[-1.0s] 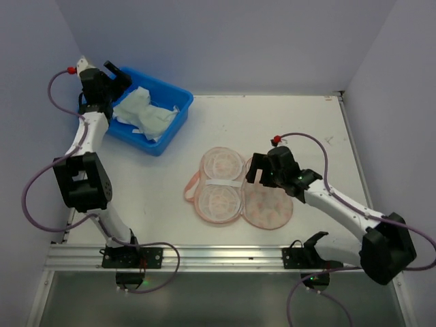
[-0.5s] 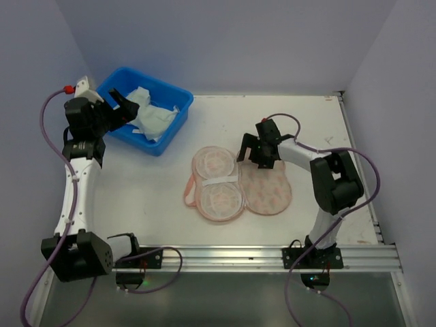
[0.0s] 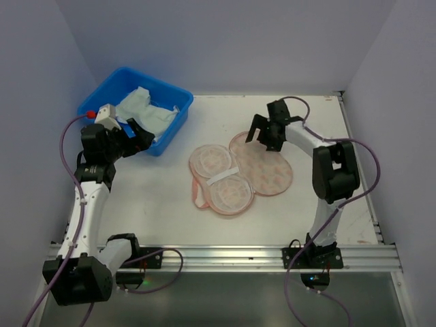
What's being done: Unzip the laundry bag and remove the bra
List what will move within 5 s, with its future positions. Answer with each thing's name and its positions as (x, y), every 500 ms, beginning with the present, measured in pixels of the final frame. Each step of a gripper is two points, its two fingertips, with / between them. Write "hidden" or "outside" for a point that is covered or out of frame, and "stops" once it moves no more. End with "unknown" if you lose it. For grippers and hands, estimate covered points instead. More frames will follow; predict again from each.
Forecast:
pink floral mesh laundry bag: (240, 173) (240, 173) (234, 175) (225, 179) (222, 180) (233, 175) (243, 169) (237, 173) stops
robot's left gripper: (134, 142)/(153, 135) (138, 147)/(158, 143) (137, 146)/(158, 142) (137, 146)/(157, 142) (137, 146)/(157, 142) (136, 145)/(157, 142) (136, 145)/(157, 142) (137, 147)/(157, 143) (130, 142)/(152, 137) (86, 143)/(115, 134) (62, 176)/(92, 163)
robot's right gripper: (248, 140)/(267, 148) (270, 143)/(288, 153) (269, 152)/(284, 159) (253, 168)/(268, 171) (260, 179)/(261, 179) (281, 156)/(281, 156) (255, 152)/(255, 152) (226, 172)/(226, 172) (219, 168)/(238, 166) (291, 138)/(318, 141) (333, 169)/(359, 174)

